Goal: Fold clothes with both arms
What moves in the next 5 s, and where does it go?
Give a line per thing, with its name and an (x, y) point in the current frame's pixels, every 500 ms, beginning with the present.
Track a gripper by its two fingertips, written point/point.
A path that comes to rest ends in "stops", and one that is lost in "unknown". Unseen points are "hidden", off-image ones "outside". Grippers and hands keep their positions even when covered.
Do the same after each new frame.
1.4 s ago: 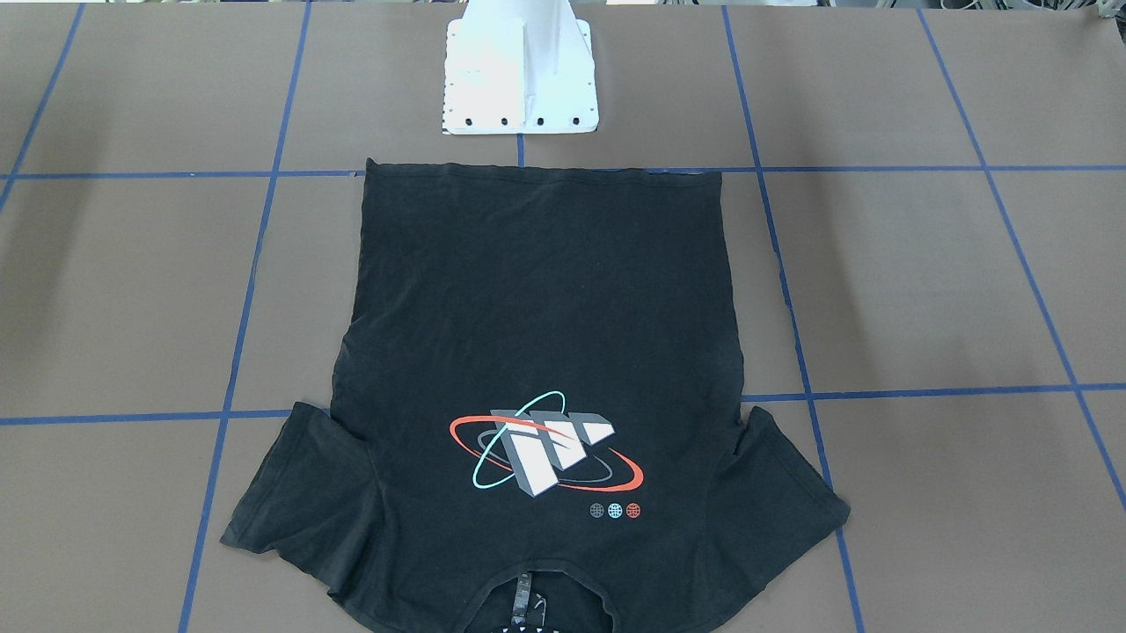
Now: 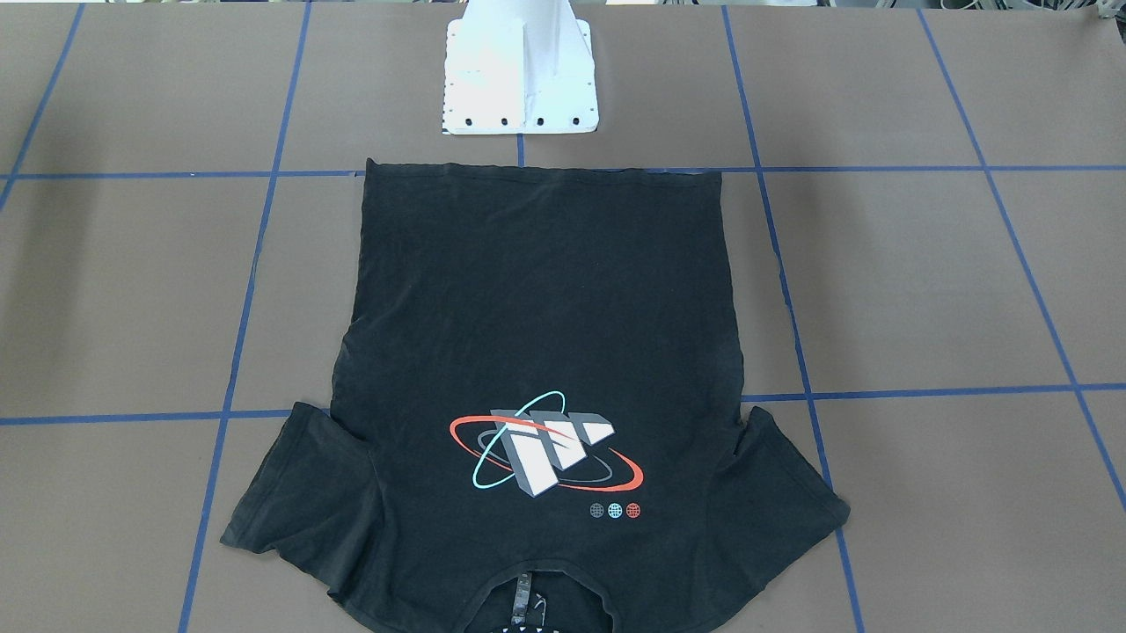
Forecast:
robot's left gripper: outside outside outside outside/(1084, 293) outside/(1071, 293) stops
robot's right gripper: outside outside outside (182, 421)/(96, 444) (236, 498)/(160, 520) (257, 514)/(184, 532) (269, 519)/(204, 533) (260, 527)/(208, 538) (247, 534)/(229, 537) (243, 534)/(243, 534) (288, 514)/(287, 514)

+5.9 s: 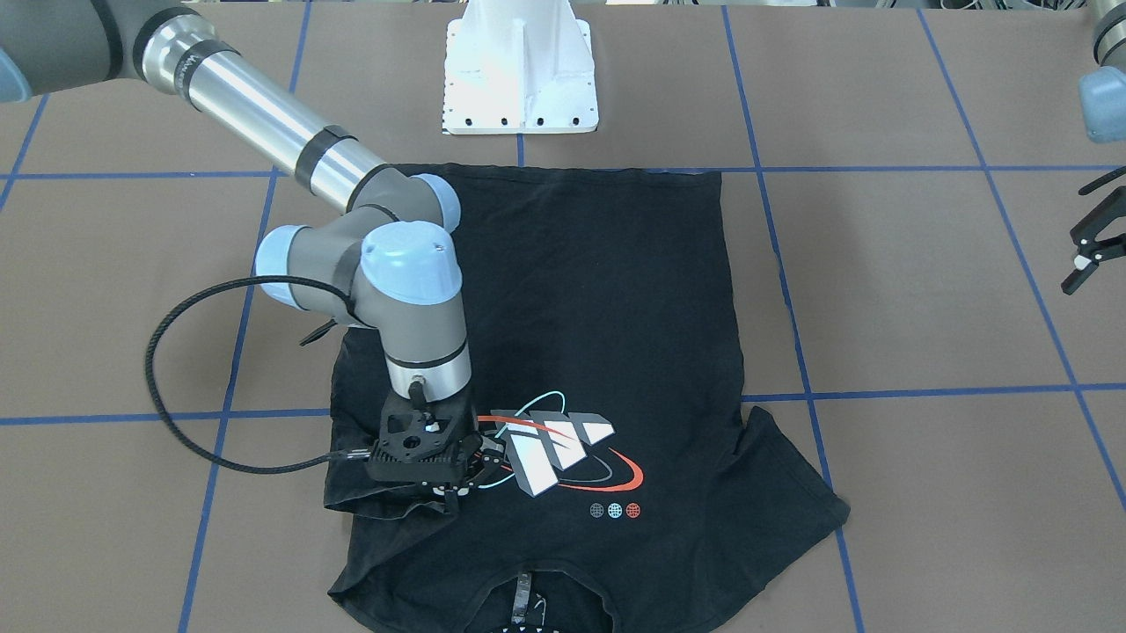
robot's right gripper: (454, 507)/(454, 507) (477, 498)/(476, 498) (482, 507)/(441, 507) (397, 513)/(323, 528) (364, 502)/(299, 515) (385, 494)/(333, 503) (375, 499)/(357, 502) (367, 494)/(364, 494) (381, 486)/(379, 487) (426, 456)/(422, 457) (438, 410)/(403, 425)

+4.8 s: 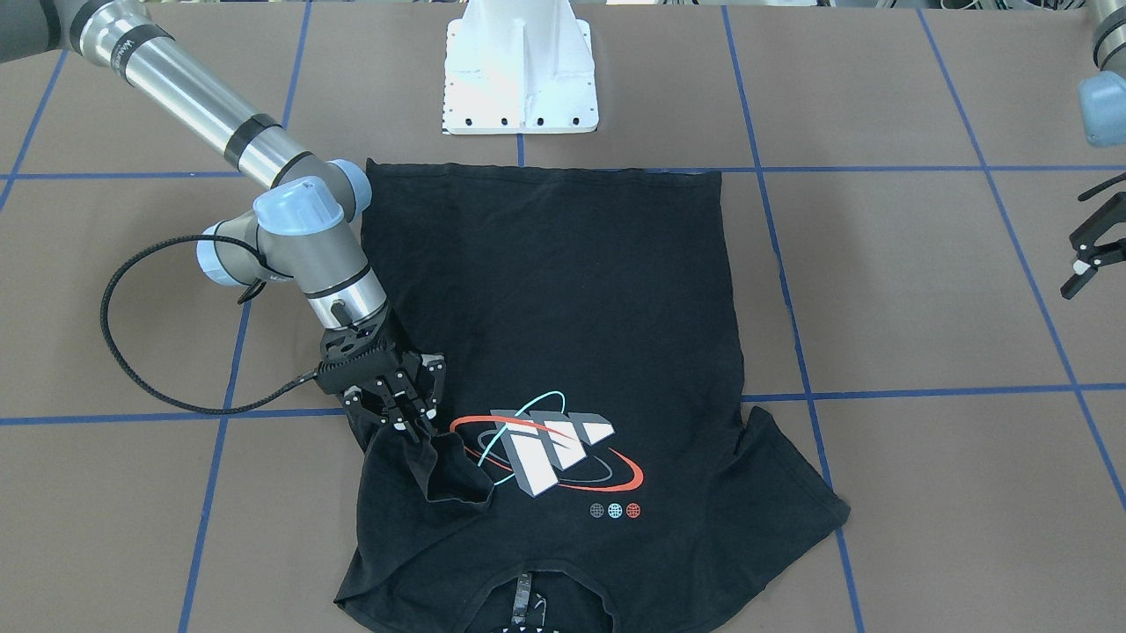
robot's left gripper: outside/(1067, 298) outside/(1064, 301) (1115, 377)/(1027, 345) (1020, 475)/(939, 453) (921, 509)/(849, 500) (876, 515)/(815, 510) (865, 520)/(820, 517) (841, 521)/(836, 521) (821, 512)/(821, 512) (774, 491)/(774, 491) (661, 473)/(661, 473)
robot's right gripper: (434, 435)/(422, 440) (443, 385)/(388, 409) (391, 411)/(321, 429) (238, 436)/(158, 457) (99, 430)/(15, 454) (80, 429)/outside stops

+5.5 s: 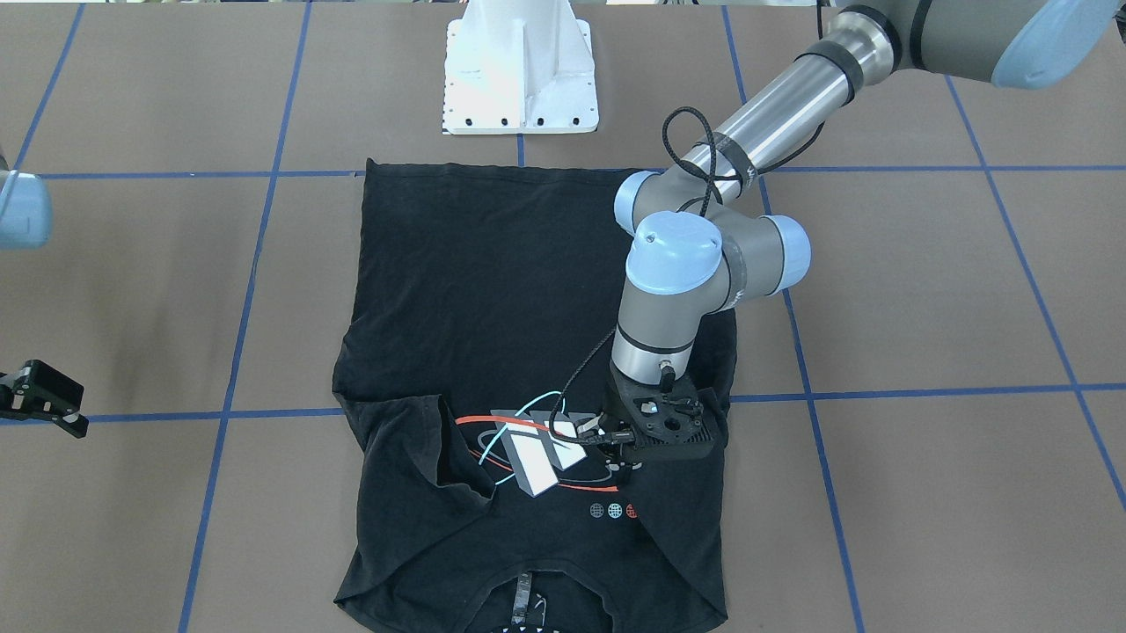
robot's left gripper: (621, 479)/(621, 479) (656, 462)/(619, 458) (712, 372)/(643, 353) (723, 279)/(661, 257) (726, 226)/(672, 206) (722, 205)/(673, 191) (727, 195)/(679, 182) (734, 190)/(687, 178) (721, 188)/(689, 180) (724, 187)/(694, 180) (722, 186)/(700, 181)
robot's right gripper: (83, 432)/outside (97, 430)/(12, 453) (195, 374)/(117, 390) (283, 263)/(217, 274) (340, 196)/(281, 203) (360, 171)/(304, 177) stops

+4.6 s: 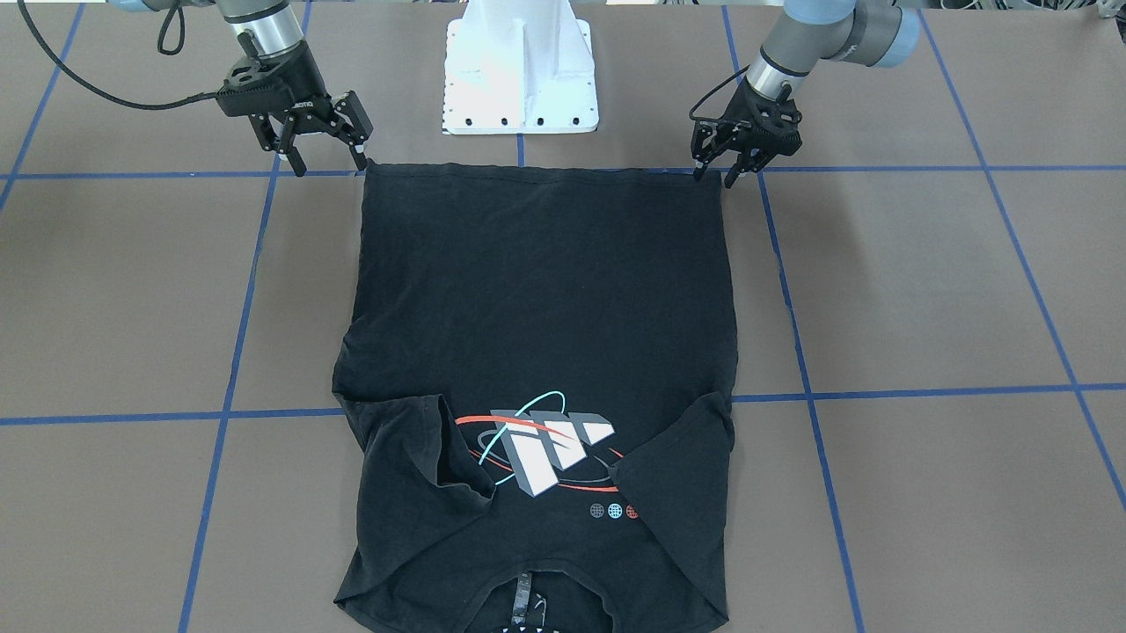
black printed T-shirt: (542, 406) (542, 406) (542, 406) (541, 406) (541, 406) (540, 406) (540, 407) (539, 407) (538, 408) (537, 404) (535, 362)
robot's left gripper: (725, 187)/(696, 180) (718, 186)/(703, 182) (706, 179)/(705, 179) (703, 175)/(702, 175) (702, 174)/(701, 174) (701, 174)/(701, 174) (699, 174)/(698, 174) (698, 174)/(697, 174) (694, 168)/(693, 167) (693, 144)/(692, 144) (697, 86)/(696, 85)
robot's right gripper: (362, 170)/(306, 176) (363, 170)/(306, 175) (368, 172)/(312, 178) (382, 169)/(331, 173) (395, 172)/(354, 176) (396, 173)/(360, 176) (391, 172)/(370, 174) (381, 171)/(380, 171) (383, 163)/(382, 163) (370, 160)/(369, 160) (352, 111)/(351, 111)

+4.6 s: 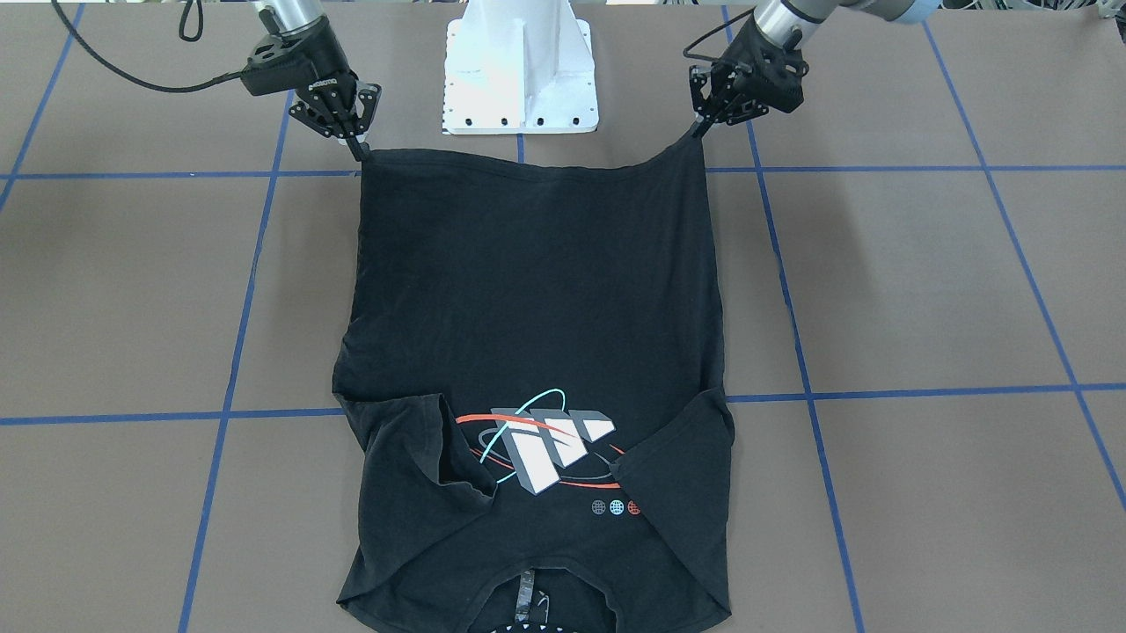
black printed T-shirt: (537, 403) (535, 350) (533, 300) (535, 333) (538, 363) (541, 393) (541, 407) (541, 413) (543, 418) stops
robot's left gripper: (695, 136)/(694, 136) (696, 71)/(695, 71) (693, 57)/(692, 57) (702, 167)/(701, 167) (745, 263)/(744, 263) (769, 322)/(768, 322) (784, 379)/(783, 379) (789, 452)/(788, 452) (790, 484)/(789, 484) (792, 479)/(773, 476) (827, 414)/(761, 389)
robot's right gripper: (365, 158)/(364, 159) (352, 89)/(350, 89) (346, 63)/(345, 63) (348, 171)/(347, 171) (356, 277)/(355, 277) (311, 333)/(310, 333) (308, 404)/(306, 404) (301, 473)/(300, 473) (301, 486)/(300, 486) (317, 485)/(280, 481) (320, 444)/(247, 445)

